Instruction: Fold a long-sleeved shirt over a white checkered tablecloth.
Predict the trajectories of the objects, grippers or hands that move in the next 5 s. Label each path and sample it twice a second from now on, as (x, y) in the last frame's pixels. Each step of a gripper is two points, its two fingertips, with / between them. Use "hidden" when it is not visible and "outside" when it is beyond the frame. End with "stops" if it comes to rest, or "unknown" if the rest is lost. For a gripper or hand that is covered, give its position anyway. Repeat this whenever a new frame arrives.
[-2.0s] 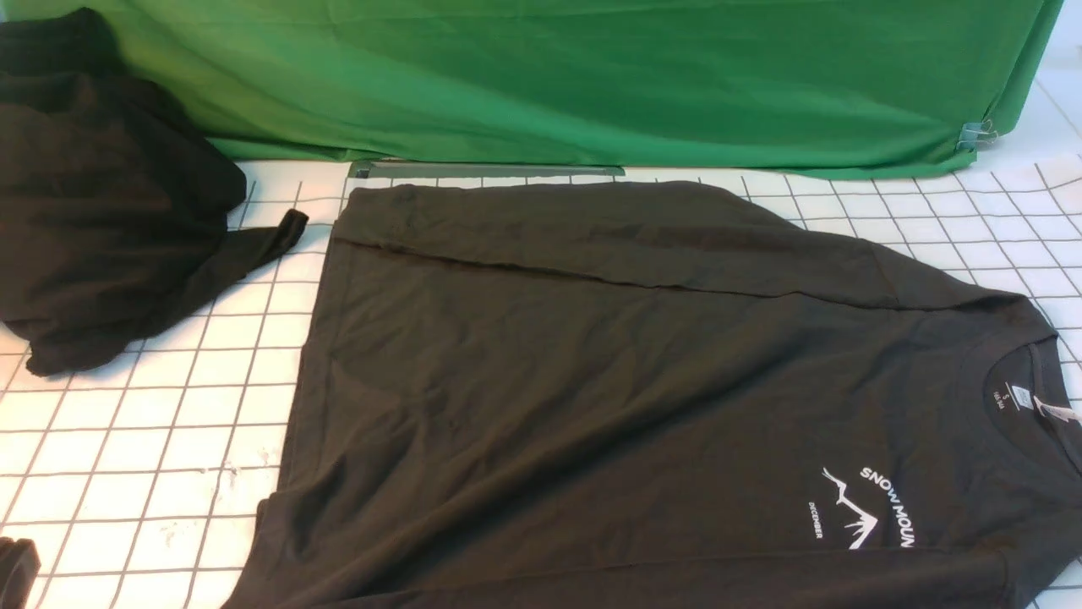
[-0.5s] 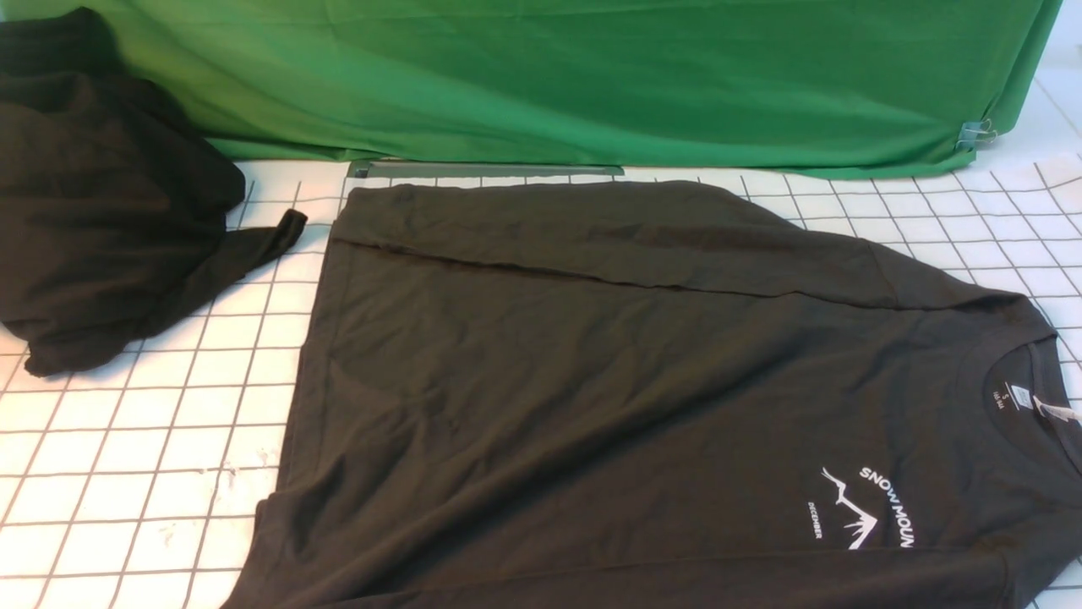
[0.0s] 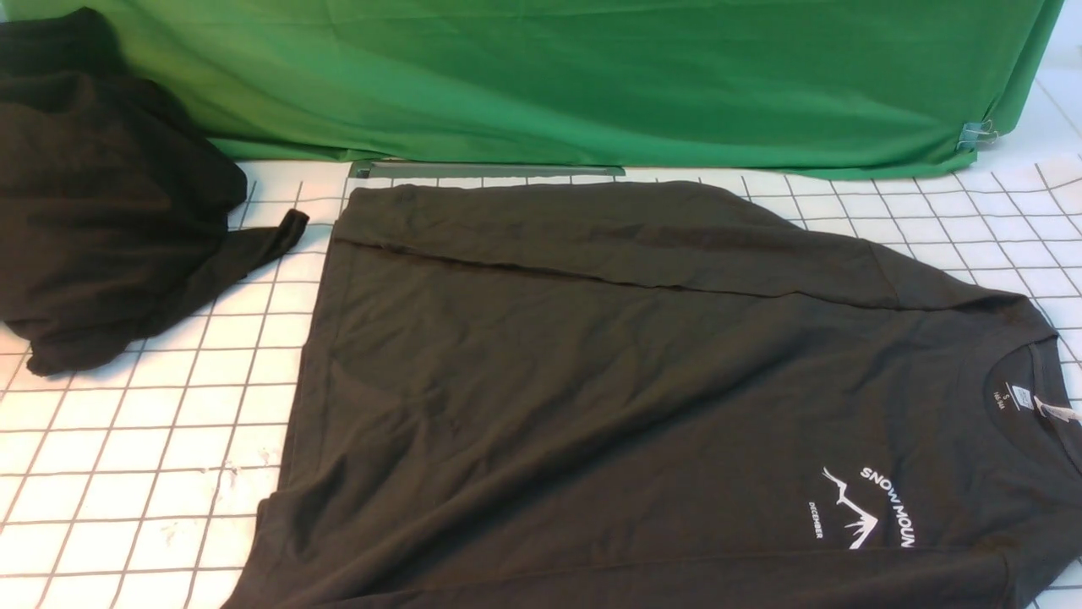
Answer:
robot's left gripper: outside (226, 543)/(226, 543) outside outside outside outside outside outside outside (252, 452)/(257, 454) (227, 507)/(233, 508)
robot's right gripper: outside outside (1068, 594)/(1069, 594) (1041, 546)/(1045, 545) (1039, 542)/(1045, 541) (1041, 551)/(1047, 549) (1040, 551)/(1047, 549) (1037, 542)/(1046, 539) stops

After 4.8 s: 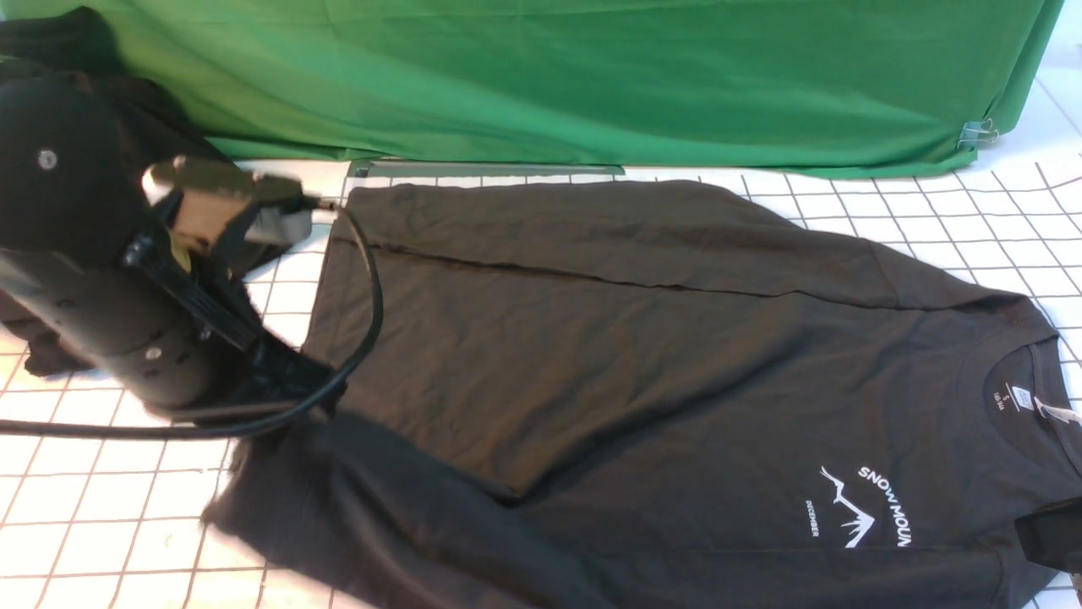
robot's left gripper: (265, 425)/(270, 427) outside outside outside outside (221, 571)/(224, 572) (334, 234)/(337, 235) (353, 256)/(356, 256) (357, 274)/(359, 275) (354, 281)/(357, 282) (357, 296)/(359, 296)
robot's right gripper: (1032, 537)/(1045, 533) (1032, 536)/(1044, 532) (1028, 520)/(1041, 517) (1027, 518)/(1042, 514) (1027, 519)/(1042, 514) (1025, 515)/(1042, 510) (977, 546)/(994, 539) outside/(883, 592) outside/(783, 579) outside outside

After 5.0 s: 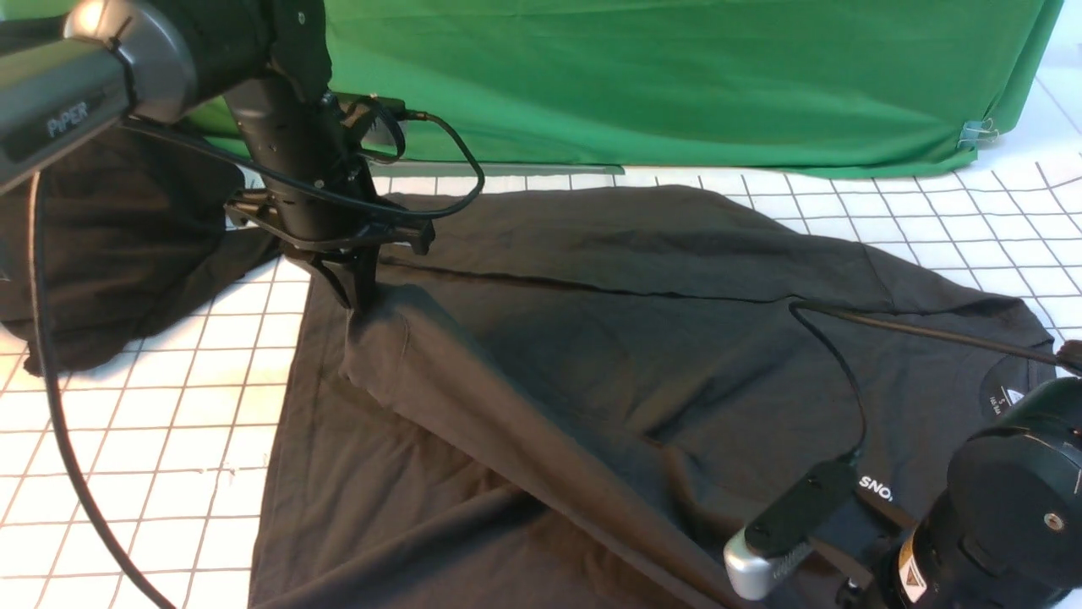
robot's left gripper: (357, 296)/(359, 296) (358, 296)/(361, 297) (311, 274)/(350, 285) (325, 309)/(370, 318) (353, 361)/(385, 367) (352, 344)/(352, 344) (310, 371)/(310, 371) (324, 344)/(355, 350) (343, 369)/(378, 376) (302, 367)/(307, 369) (270, 348)/(316, 363)

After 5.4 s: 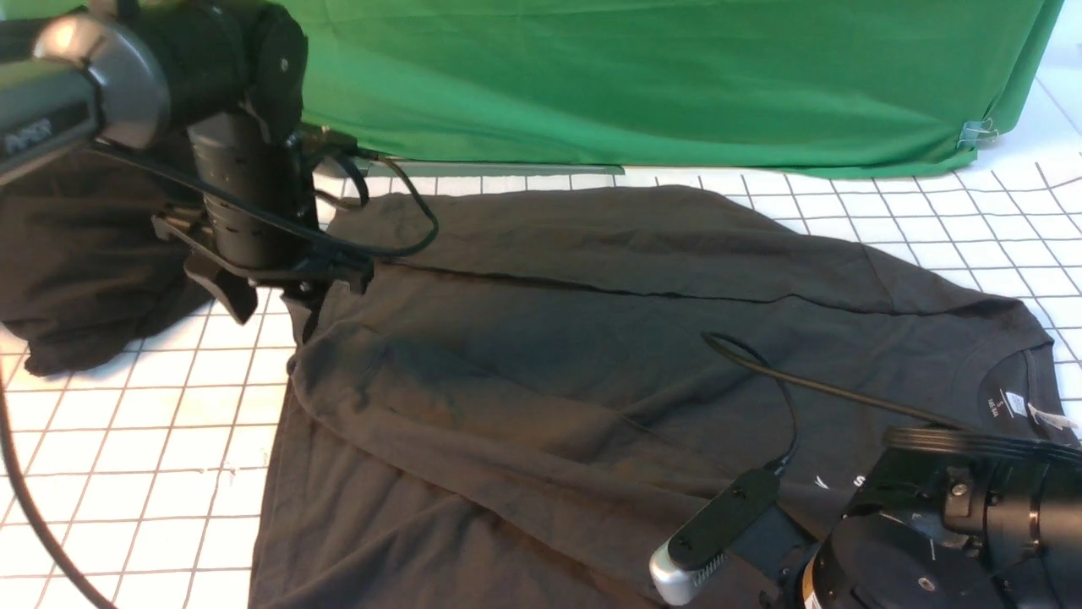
dark long-sleeved shirt with white logo: (646, 428) (657, 442) stops
robot's left gripper: (252, 312)/(302, 327) (261, 306)/(286, 314) (273, 286)/(306, 294) (318, 226)/(350, 229) (337, 243)/(371, 246) (373, 253)/(373, 253) (336, 233)/(360, 237) (350, 243)/(359, 244) (355, 224)/(357, 224) (352, 160)/(354, 160) (337, 157)/(339, 157)
robot's right gripper: outside outside outside outside outside outside outside outside outside outside (952, 356)/(991, 347)

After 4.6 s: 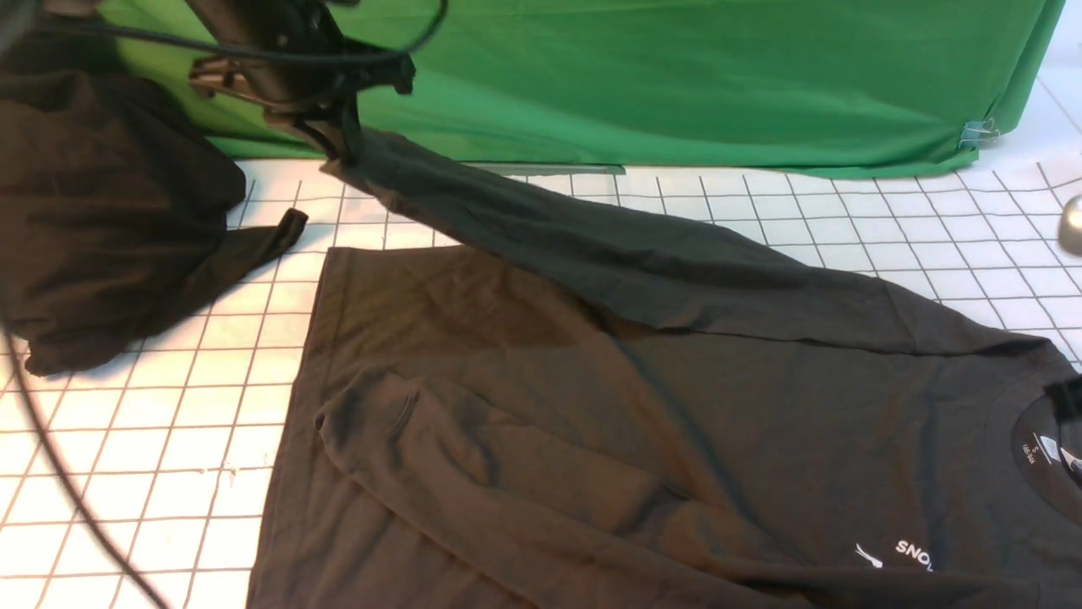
dark long-sleeved shirt with white logo: (661, 440) (661, 441) (661, 442) (661, 443) (660, 454) (659, 464) stops
robot's left gripper: (349, 149)/(352, 149) (334, 157)/(337, 157) (325, 156)/(327, 156) (322, 156)/(324, 156) (311, 158)/(314, 158) (273, 399)/(276, 399) (290, 451)/(304, 450) (252, 470)/(324, 473) (268, 437)/(317, 440) stops
robot's right gripper: outside (891, 337)/(939, 322) (786, 341)/(826, 319) (801, 340)/(809, 336) (863, 315)/(864, 315) (881, 372)/(881, 371) (880, 370)/(886, 366) (866, 338)/(880, 332) (707, 241)/(746, 225) (695, 271)/(702, 268) (697, 241)/(705, 237)

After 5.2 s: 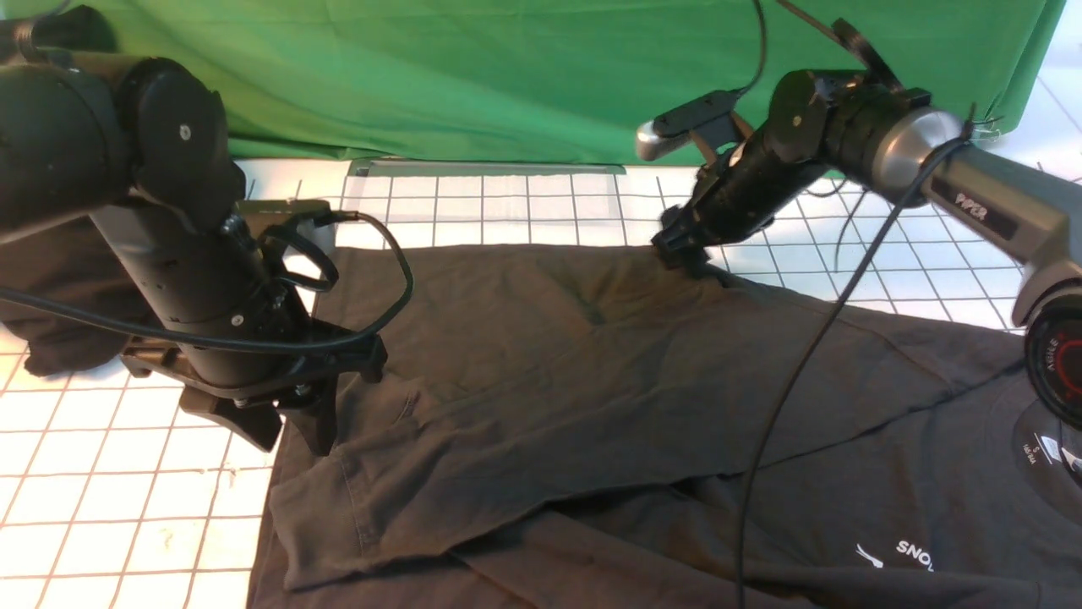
dark long-sleeved shirt with white logo: (659, 464) (659, 462) (654, 447) (654, 450) (654, 450) (653, 451) (648, 456) (642, 460) (642, 477) (631, 443) (619, 386)
robot's left gripper: (277, 435)/(324, 437) (283, 426)/(329, 428) (281, 429)/(327, 431) (271, 577)/(273, 577) outside outside outside outside outside (151, 455)/(155, 455) (239, 255)/(243, 255)
robot's right gripper: (663, 256)/(702, 238) (671, 230)/(672, 229) (678, 204)/(705, 192) (911, 115)/(912, 115) (981, 323)/(981, 323) (915, 391)/(915, 391) outside outside outside (876, 495)/(879, 490) (773, 266)/(776, 264)

